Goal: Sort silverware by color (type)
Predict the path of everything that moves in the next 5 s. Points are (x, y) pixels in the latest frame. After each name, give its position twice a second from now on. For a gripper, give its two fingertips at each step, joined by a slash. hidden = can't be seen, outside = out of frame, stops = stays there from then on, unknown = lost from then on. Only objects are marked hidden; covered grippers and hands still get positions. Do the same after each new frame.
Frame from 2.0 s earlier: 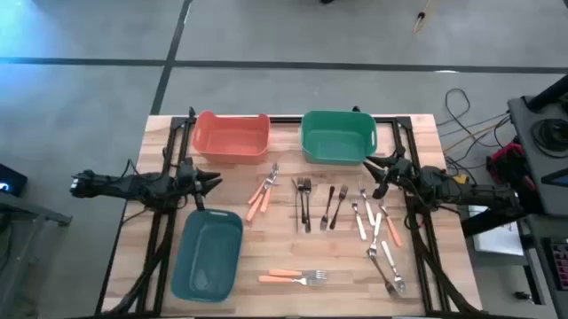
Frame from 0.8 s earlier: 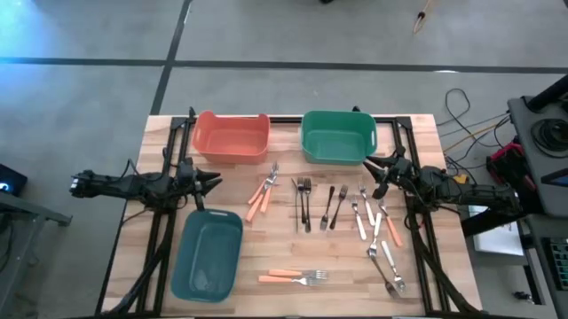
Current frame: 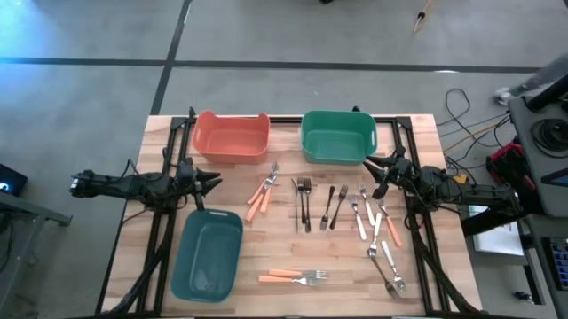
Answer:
robot's left gripper: (222, 176)/(223, 180) (222, 176)/(223, 180) (222, 176)/(223, 179) (202, 148)/(201, 151) (236, 145)/(237, 148) (238, 146)/(242, 149) (237, 149)/(240, 154) (234, 144)/(237, 148) (232, 141)/(236, 145) (236, 137)/(240, 141) (240, 126)/(244, 130)
robot's right gripper: (359, 165)/(362, 160) (359, 165)/(362, 160) (361, 161)/(362, 158) (364, 149)/(366, 147) (367, 153)/(370, 152) (358, 152)/(361, 150) (332, 157)/(335, 155) (316, 178)/(320, 176) (357, 222)/(361, 218) (359, 213)/(364, 211) (359, 215)/(366, 213)

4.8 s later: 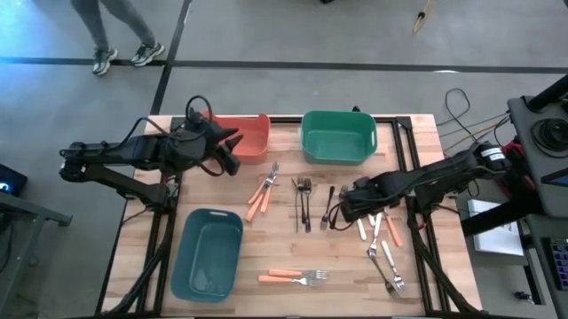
white-handled fork: (359, 221) (359, 221) (359, 221) (359, 221) (359, 221) (359, 222) hidden hidden hidden (333, 136) (337, 138)
robot's right gripper: (360, 213)/(365, 212) (353, 219)/(364, 215) (351, 218)/(361, 212) (349, 220)/(359, 214) (353, 219)/(359, 216) (355, 218)/(356, 218) (347, 206)/(348, 206) (323, 157)/(324, 157) (317, 131)/(317, 130) (326, 132)/(326, 131) (334, 137)/(334, 137)

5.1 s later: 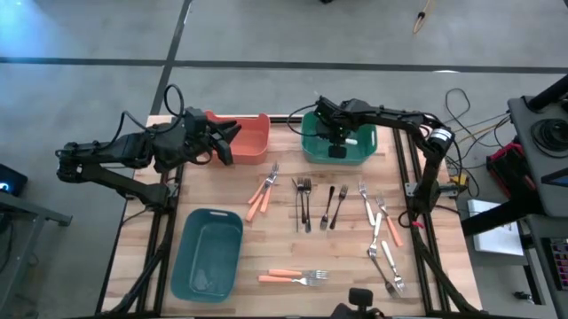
robot's left gripper: (238, 123)/(241, 125) (238, 125)/(242, 127) (239, 125)/(242, 127) (239, 125)/(242, 127) (250, 147)/(253, 149) (257, 190)/(261, 192) (254, 189)/(258, 192) (257, 185)/(261, 188) (258, 185)/(261, 188) (256, 179)/(263, 185) (256, 185)/(263, 190)
robot's right gripper: (334, 140)/(334, 139) (334, 142)/(334, 141) (334, 142)/(334, 141) (332, 145)/(333, 141) (333, 130)/(334, 127) (335, 129)/(336, 127) (333, 132)/(334, 130) (332, 133)/(334, 131) (325, 146)/(326, 143) (328, 152)/(329, 150) (328, 152)/(329, 149)

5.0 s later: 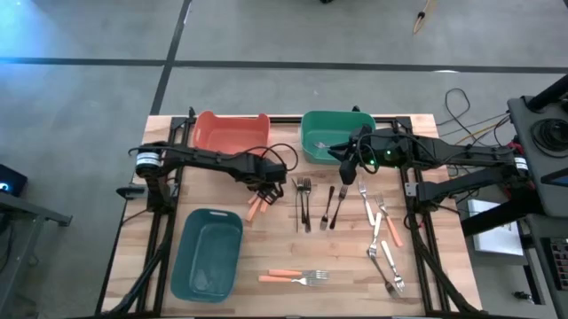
orange-handled fork: (263, 187) (263, 187) (263, 187) (263, 187) (262, 187) (262, 188) (261, 188) (256, 186) (233, 215) (213, 238) hidden
robot's left gripper: (256, 185)/(263, 190) (256, 187)/(262, 192) (257, 187)/(262, 192) (256, 190)/(259, 192) (258, 191)/(258, 192) (256, 191)/(259, 193) (256, 190)/(257, 191) (251, 188)/(251, 189) (234, 217)/(235, 218) (199, 258)/(201, 259) (194, 267)/(195, 268)

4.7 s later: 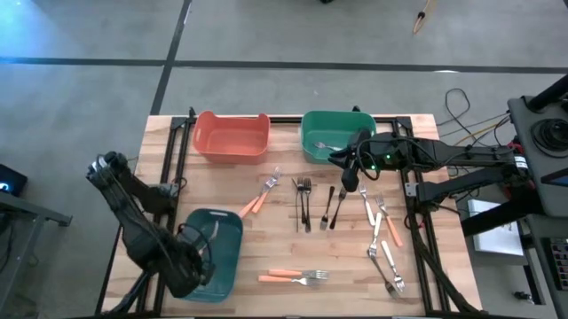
robot's left gripper: (190, 266)/(191, 267) (199, 266)/(200, 267) (205, 267)/(207, 268) (208, 266)/(209, 267) (206, 263)/(208, 263) (207, 264)/(209, 265) (206, 264)/(209, 266) (204, 267)/(207, 269) (217, 248)/(220, 250) (234, 202)/(235, 203) (240, 185)/(240, 185)
robot's right gripper: (328, 159)/(329, 157) (328, 158)/(329, 156) (328, 158)/(329, 156) (328, 158)/(329, 156) (328, 158)/(329, 156) (328, 158)/(329, 156) (328, 158)/(329, 156) (328, 158)/(329, 156) (322, 164)/(323, 163) (312, 177)/(314, 176) (310, 190)/(312, 188)

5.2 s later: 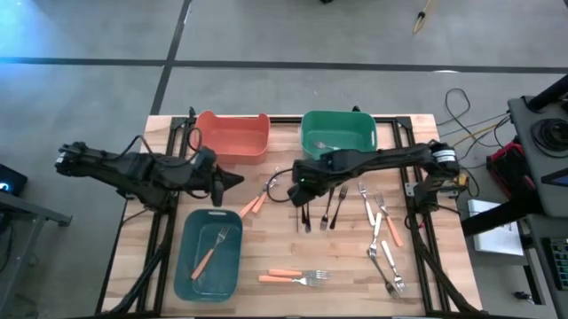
black fork: (296, 205) (296, 205) (296, 205) (296, 205) (297, 204) (292, 192) (283, 172) (272, 166) (268, 173) stops
robot's left gripper: (244, 178)/(244, 178) (243, 171)/(243, 171) (243, 170)/(243, 170) (243, 171)/(243, 171) (243, 171)/(243, 171) (243, 171)/(243, 171) (245, 186)/(245, 187) (254, 171)/(253, 183) (258, 163)/(259, 174) (270, 164)/(270, 175) (271, 164)/(271, 168)
robot's right gripper: (305, 196)/(308, 194) (295, 201)/(299, 199) (293, 203)/(300, 199) (292, 205)/(298, 201) (293, 204)/(295, 203) (293, 203)/(293, 203) (285, 176)/(285, 176) (266, 164)/(266, 164) (264, 173)/(264, 173) stops

